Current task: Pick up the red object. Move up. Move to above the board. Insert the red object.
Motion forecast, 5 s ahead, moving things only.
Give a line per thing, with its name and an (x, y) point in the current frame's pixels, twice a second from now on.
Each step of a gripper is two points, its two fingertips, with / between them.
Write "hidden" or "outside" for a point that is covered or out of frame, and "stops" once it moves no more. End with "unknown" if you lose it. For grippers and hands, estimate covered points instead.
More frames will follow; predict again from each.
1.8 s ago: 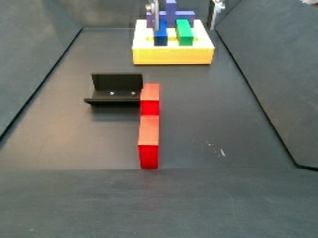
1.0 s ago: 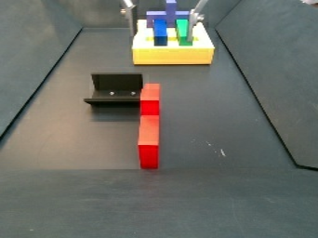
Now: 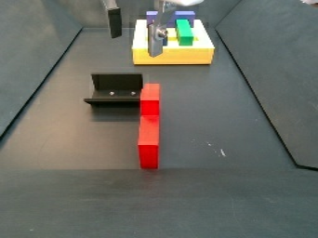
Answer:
red three-pronged block: (149, 125) (149, 125) (149, 125) (149, 125) (149, 125) (149, 125) (149, 125) (150, 124) (150, 121) (151, 120) (149, 111)
gripper: (116, 36)/(152, 53) (125, 41)/(149, 63) (130, 51)/(141, 76) (136, 63)/(138, 91) (145, 79)/(142, 109) (147, 84)/(145, 114) (151, 87)/(150, 118) (151, 96)/(150, 109) (151, 94)/(150, 107) stops

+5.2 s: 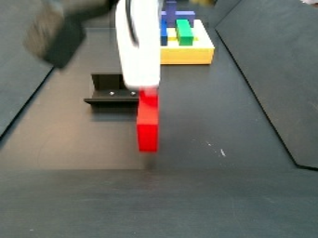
red three-pronged block: (148, 105) (148, 56) (162, 25) (174, 0) hidden hidden hidden hidden hidden (175, 0) (173, 5)
gripper: (150, 81)/(149, 94) (151, 20)/(150, 31) outside outside outside outside outside outside outside outside outside

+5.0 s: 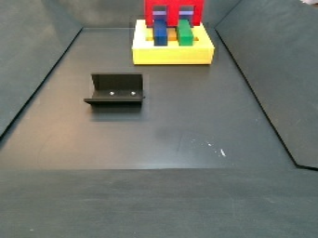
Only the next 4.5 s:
red three-pronged block: (173, 5) (175, 9) (174, 10) (172, 10) (174, 16) (174, 20) (174, 23) (174, 23) (172, 25) (172, 31)
gripper: outside outside outside outside (166, 4)/(180, 4) (166, 10)/(179, 9) (166, 11)/(179, 10) (166, 12)/(179, 11) (164, 13)/(177, 13) (165, 20)/(178, 19)

